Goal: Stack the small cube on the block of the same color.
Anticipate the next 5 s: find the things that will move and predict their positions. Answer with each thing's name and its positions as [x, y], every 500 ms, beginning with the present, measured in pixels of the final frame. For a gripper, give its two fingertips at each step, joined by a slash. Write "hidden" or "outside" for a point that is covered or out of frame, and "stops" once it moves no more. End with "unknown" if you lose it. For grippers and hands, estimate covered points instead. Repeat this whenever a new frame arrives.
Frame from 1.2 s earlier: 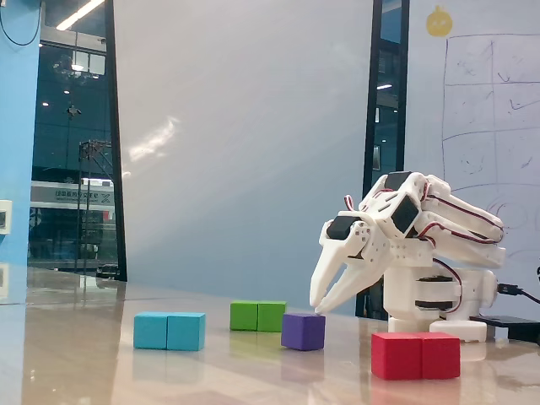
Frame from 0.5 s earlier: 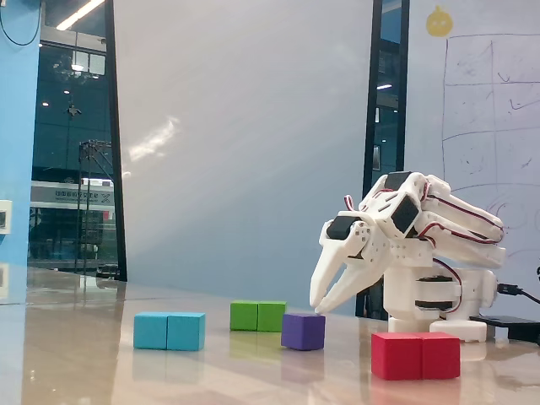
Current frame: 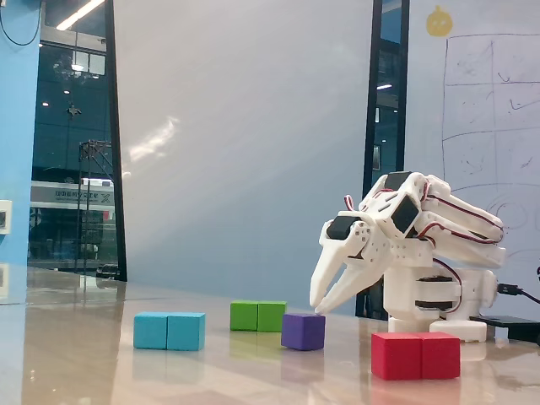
gripper: [317, 312]/[317, 312] [317, 312]/[317, 312] [317, 312]/[317, 312] [316, 307]/[316, 307] [311, 270]/[311, 270] [288, 191]/[288, 191] [296, 216]/[296, 216] [305, 228]/[305, 228] [319, 227]/[319, 227] [298, 226]/[298, 226] [317, 227]/[317, 227]

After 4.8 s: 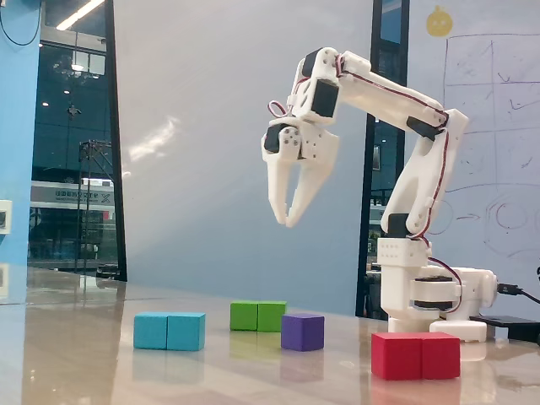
gripper: [285, 226]/[285, 226] [322, 227]/[322, 227] [282, 226]/[282, 226] [299, 220]/[299, 220] [328, 189]/[328, 189] [336, 191]/[336, 191] [332, 220]/[332, 220] [328, 295]/[328, 295] [330, 308]/[330, 308] stops

